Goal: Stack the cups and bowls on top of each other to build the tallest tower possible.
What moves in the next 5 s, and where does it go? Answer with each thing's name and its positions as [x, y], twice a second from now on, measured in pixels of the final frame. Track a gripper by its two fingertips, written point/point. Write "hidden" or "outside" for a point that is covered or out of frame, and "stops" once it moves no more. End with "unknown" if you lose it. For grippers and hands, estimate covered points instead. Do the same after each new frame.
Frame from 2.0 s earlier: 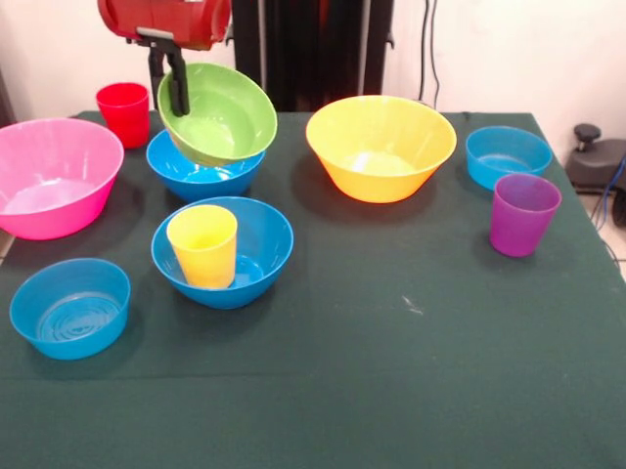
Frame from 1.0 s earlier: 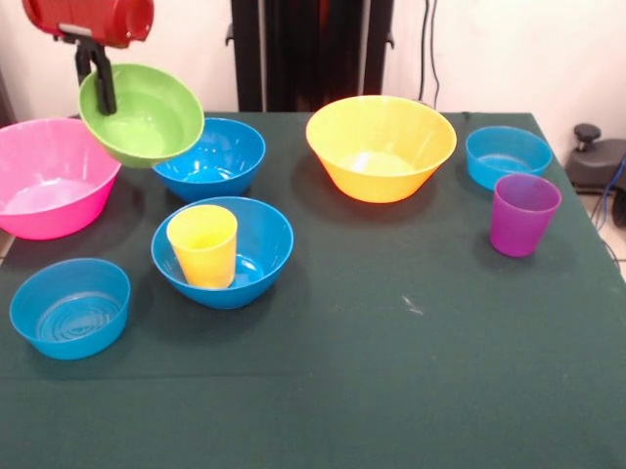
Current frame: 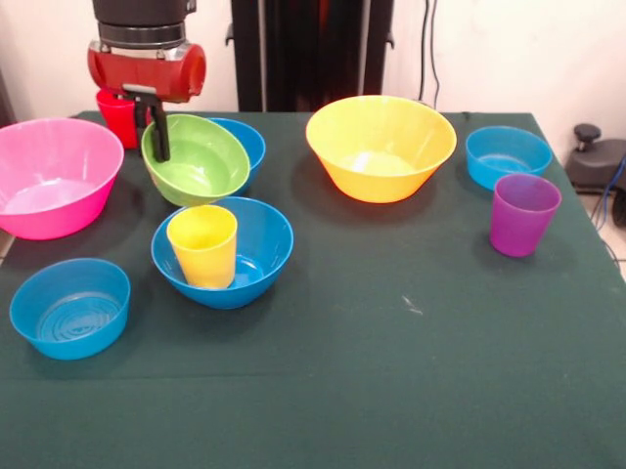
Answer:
green bowl: [196, 160] [200, 159] [210, 168] [246, 187] [239, 187] [229, 186] [233, 191] [256, 197] [265, 198] [247, 203] [224, 220]
yellow cup: [204, 248] [204, 248] [204, 248] [225, 242] [233, 250] [234, 251] [234, 251] [241, 250] [245, 249] [240, 250] [224, 250]
gripper: [158, 161]/[158, 161] [163, 160]/[163, 160] [175, 170]/[175, 170] [210, 191]/[210, 191] [205, 190]/[205, 190] [193, 188]/[193, 188] [196, 194]/[196, 194] [219, 200]/[219, 200] [227, 201]/[227, 201] [212, 208]/[212, 208] [186, 226]/[186, 226]

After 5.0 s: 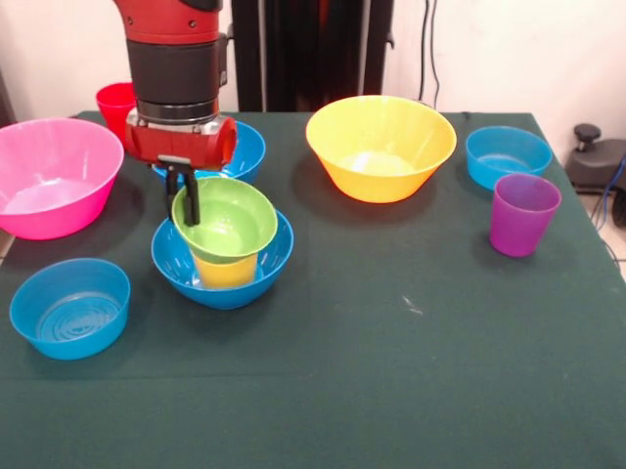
green bowl: [224, 220] [213, 230] [215, 230] [213, 228] [210, 223] [212, 216] [209, 221] [215, 221] stops
gripper: [186, 226]/[186, 226] [178, 233]/[178, 233] [178, 233]/[178, 233] [177, 229]/[177, 229] [172, 226]/[172, 226] [191, 228]/[156, 221] [187, 225]/[152, 218] [183, 221]/[149, 214] [181, 205]/[145, 197] [177, 195]/[141, 187] [182, 196]/[147, 188]

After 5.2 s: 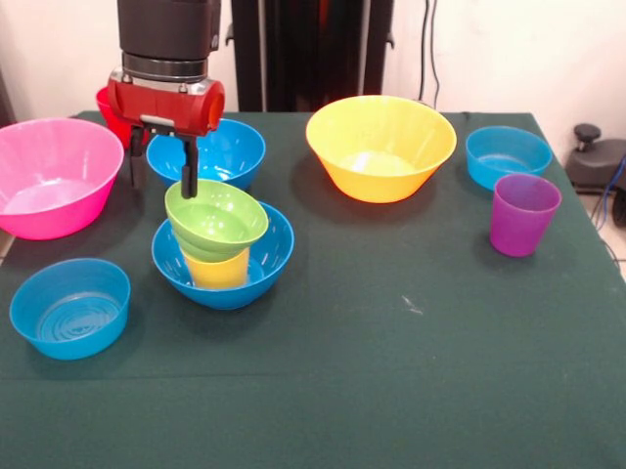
green bowl: [215, 220] [215, 220] [215, 220] [208, 216] [190, 209] [190, 207] [202, 215] [210, 222] stops
yellow cup: [215, 251] [215, 251] [215, 251] [212, 251] [202, 249] [202, 249] [209, 250] stops
gripper: [185, 196]/[149, 189] [186, 197]/[150, 190] [194, 205]/[160, 198] [202, 212]/[170, 205] [195, 216]/[164, 209] [195, 217]/[164, 209] [199, 206]/[165, 199] [185, 178]/[150, 169] [178, 162]/[140, 153] [219, 133]/[178, 124] [305, 97]/[260, 89]

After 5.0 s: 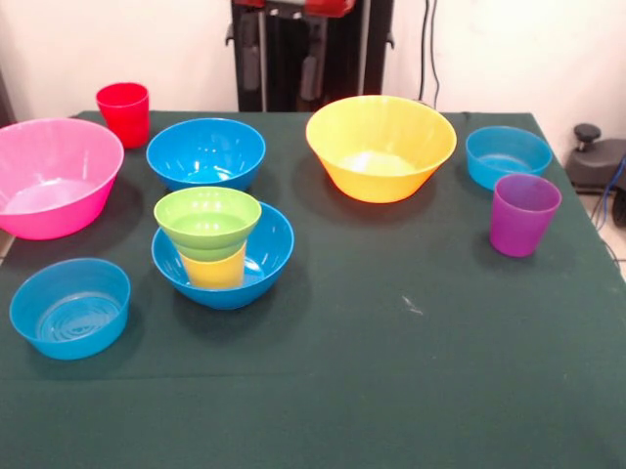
gripper: [311, 95]/[265, 87] [365, 77]/[316, 68] [424, 65]/[372, 56] [411, 66]/[359, 54] [388, 60]/[338, 47] [388, 53]/[338, 40] [390, 52]/[340, 39] [385, 74]/[337, 61] [383, 84]/[336, 70] [379, 84]/[332, 71] [295, 84]/[251, 70]

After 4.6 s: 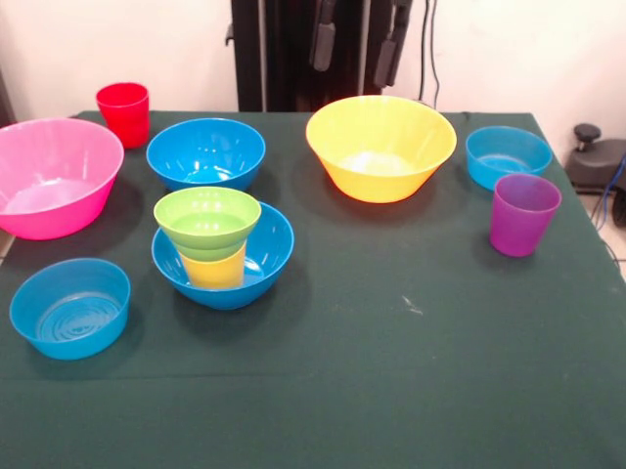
gripper: [377, 84]/[330, 71] [291, 84]/[248, 70] [208, 96]/[171, 81] [217, 124]/[180, 110] [262, 132]/[222, 121] [304, 126]/[263, 115] [310, 128]/[270, 118] [295, 131]/[257, 121] [277, 142]/[241, 132] [271, 146]/[236, 136] [273, 154]/[240, 144]

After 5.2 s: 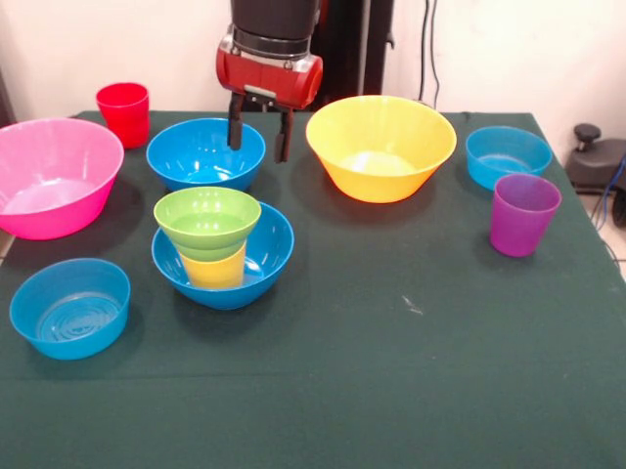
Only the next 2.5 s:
gripper: [275, 160]/[242, 150] [273, 172]/[241, 162] [262, 170]/[231, 160] [261, 170]/[230, 159] [262, 175]/[231, 165] [268, 193]/[237, 183]

